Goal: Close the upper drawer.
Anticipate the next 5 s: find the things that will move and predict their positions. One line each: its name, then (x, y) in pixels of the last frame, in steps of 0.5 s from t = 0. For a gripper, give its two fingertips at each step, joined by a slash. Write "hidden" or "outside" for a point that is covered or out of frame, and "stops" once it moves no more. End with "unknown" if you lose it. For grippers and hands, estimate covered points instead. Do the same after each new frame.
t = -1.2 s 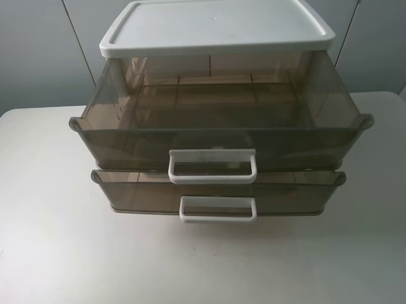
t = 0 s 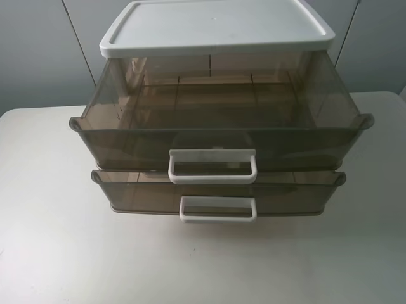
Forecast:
translucent brown drawer with white handle: (220, 113) (220, 113) (220, 113) (221, 111) (223, 105) (222, 96) (221, 90) (220, 87) (219, 82) (218, 77) (217, 73)
black robot gripper: outside outside (272, 135)/(303, 61) (227, 196)/(235, 125) (240, 184)/(223, 159) (240, 152)/(216, 144) (234, 147)/(211, 140) (230, 156)/(206, 149) (226, 161)/(212, 146) (223, 166)/(224, 138) (293, 118)/(309, 82)

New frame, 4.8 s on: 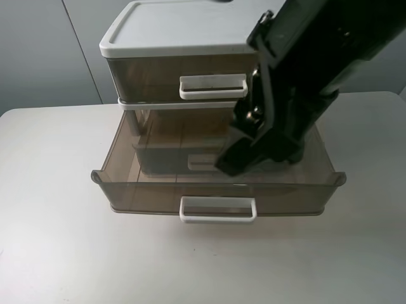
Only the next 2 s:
black robot gripper: (221, 168)/(232, 133) (384, 56)/(405, 19) outside outside outside

